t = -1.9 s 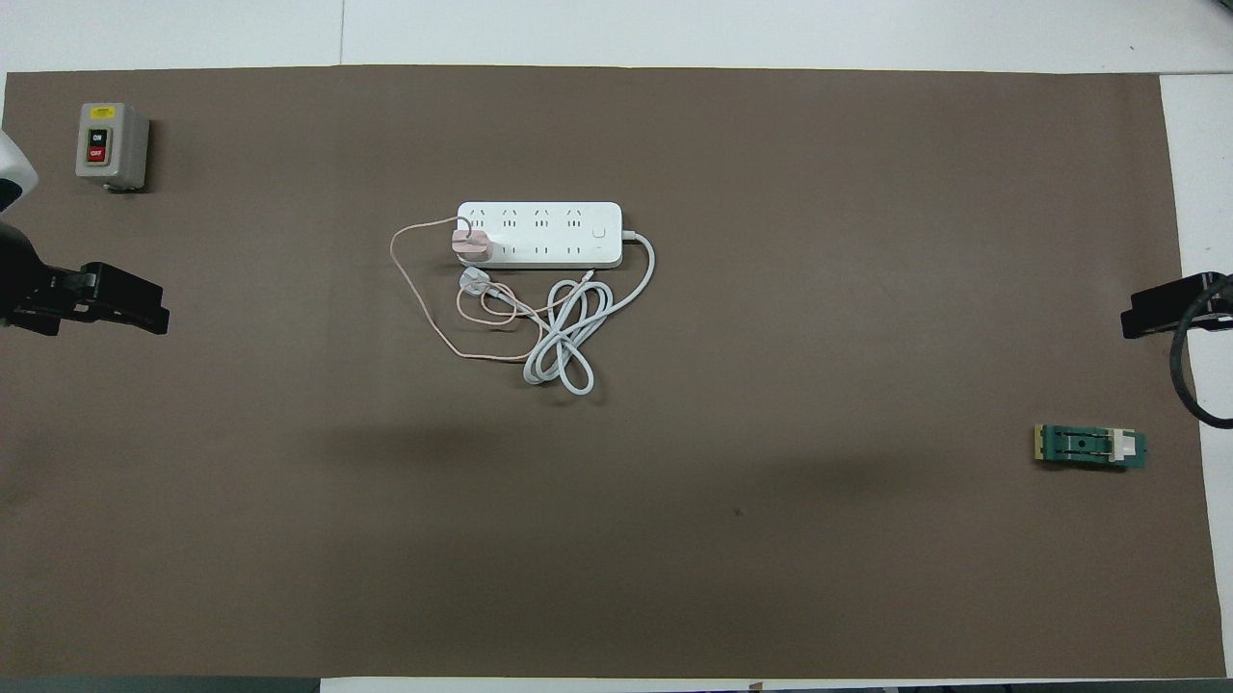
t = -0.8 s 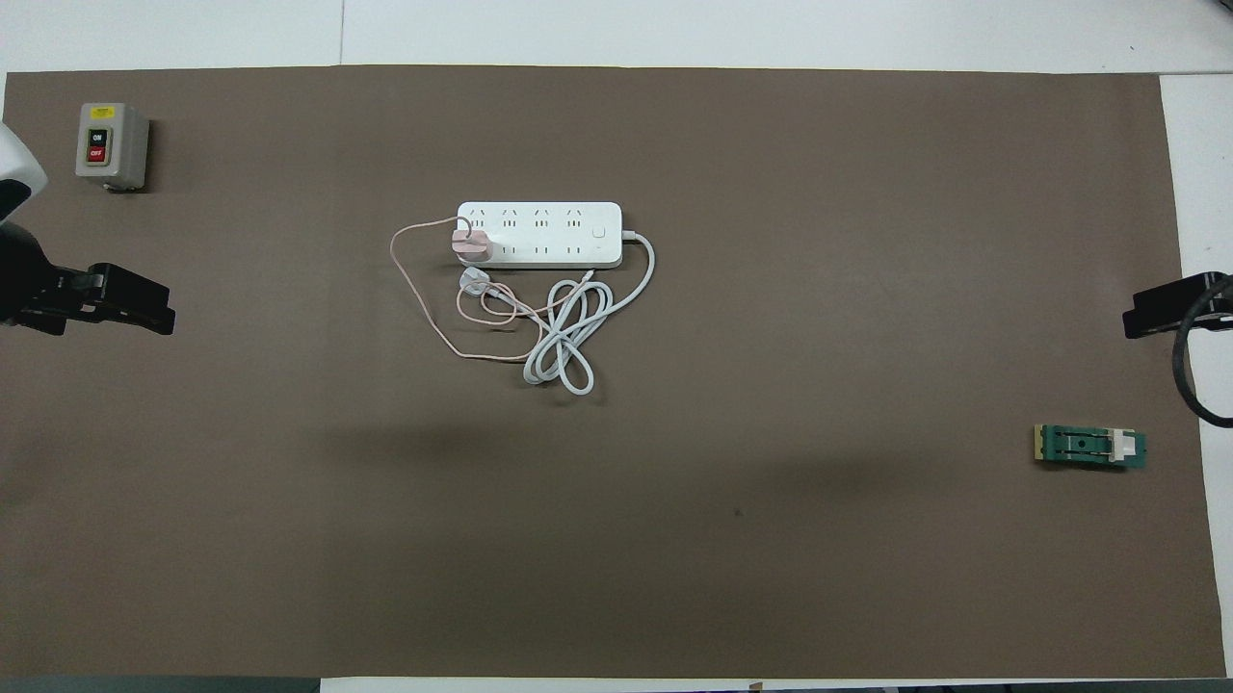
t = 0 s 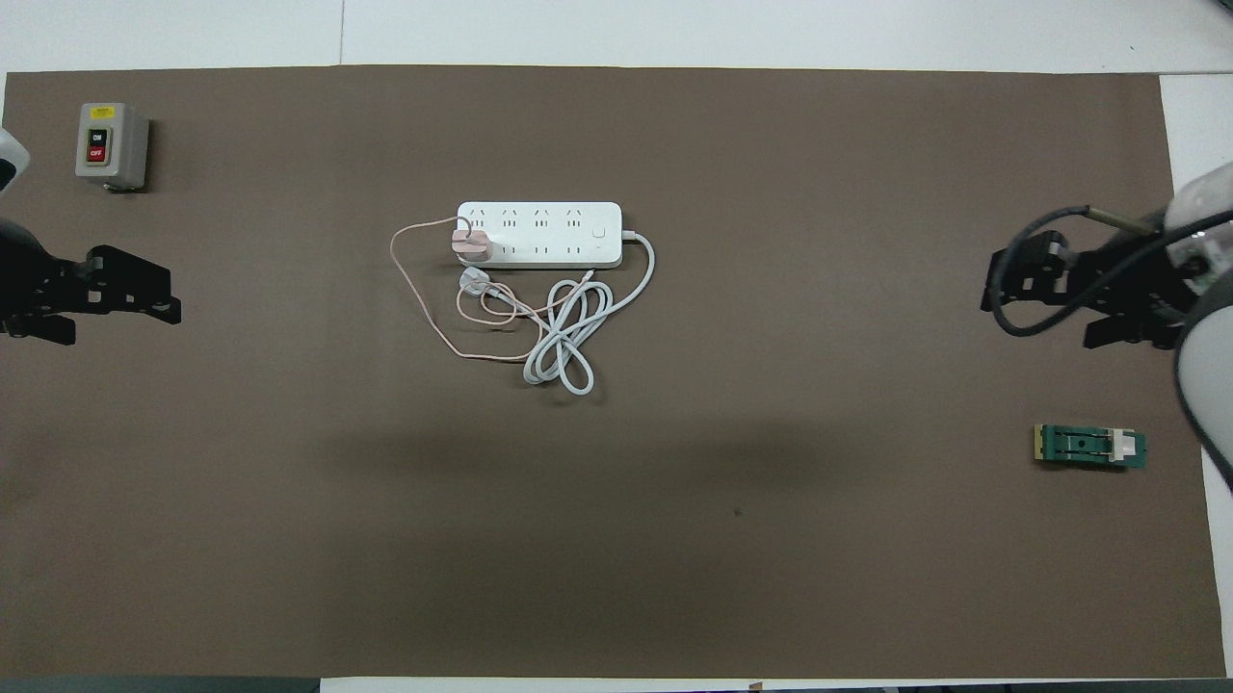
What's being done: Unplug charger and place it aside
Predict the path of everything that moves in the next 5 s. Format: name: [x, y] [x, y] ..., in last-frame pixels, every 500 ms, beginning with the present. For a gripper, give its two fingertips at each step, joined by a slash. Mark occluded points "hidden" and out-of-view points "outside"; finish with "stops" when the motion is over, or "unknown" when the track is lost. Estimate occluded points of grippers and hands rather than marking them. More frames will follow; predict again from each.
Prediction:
robot's left gripper: [199, 305]/[102, 332] [324, 239]/[248, 294] [391, 186]/[353, 253] [443, 162]/[434, 232] [465, 189]/[460, 256] [467, 209]/[466, 275] [476, 225]/[474, 290] [470, 223]/[470, 284] [456, 206]/[459, 259] [465, 207]/[468, 255] [472, 227]/[473, 259]
robot's right gripper: [1002, 332]/[917, 288] [779, 325]/[729, 256] [632, 303]/[612, 234] [595, 277]/[588, 213] [590, 277]/[582, 215] [594, 273]/[585, 211] [602, 261]/[593, 199] stops

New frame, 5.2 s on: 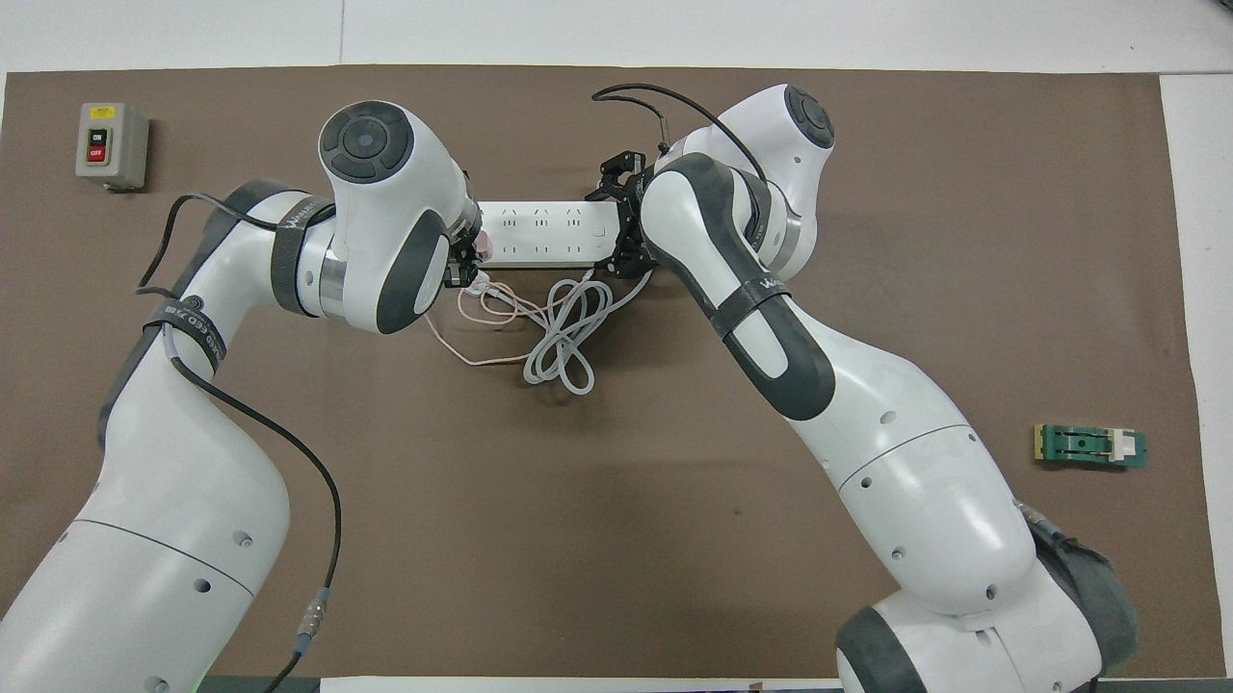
pink charger with cable: [470, 244] [470, 244] [470, 244] [401, 246] [279, 250] [146, 266] [97, 303] [175, 365] [191, 377] stops
robot's left gripper: [473, 234]/[473, 256] [473, 234]/[473, 256] [472, 234]/[472, 256] [404, 226]/[401, 251] [278, 243]/[266, 268] [109, 270]/[89, 293] [130, 302]/[108, 323] [142, 296]/[63, 337] [150, 307]/[56, 332] [162, 337]/[64, 353] [160, 342]/[62, 349]
robot's right gripper: [599, 262]/[590, 204] [599, 262]/[590, 203] [599, 262]/[590, 204] [599, 262]/[590, 203] [592, 259]/[583, 195] [600, 230]/[591, 158] [709, 216]/[690, 135] [907, 241]/[852, 163] [1120, 225]/[1026, 194] outside/[1185, 222] outside/[1210, 286]

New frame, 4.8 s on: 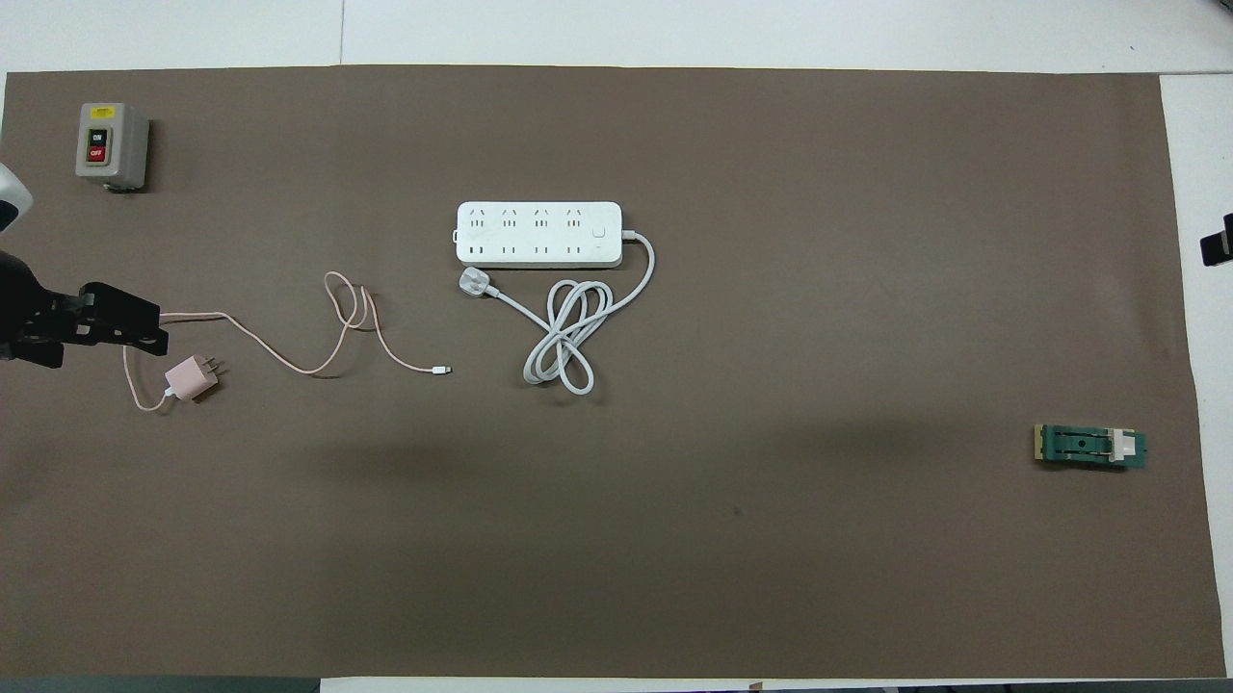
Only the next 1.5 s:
robot's right gripper: outside/[1216, 261] outside/[1203, 310] outside/[1198, 321] outside/[1184, 328]

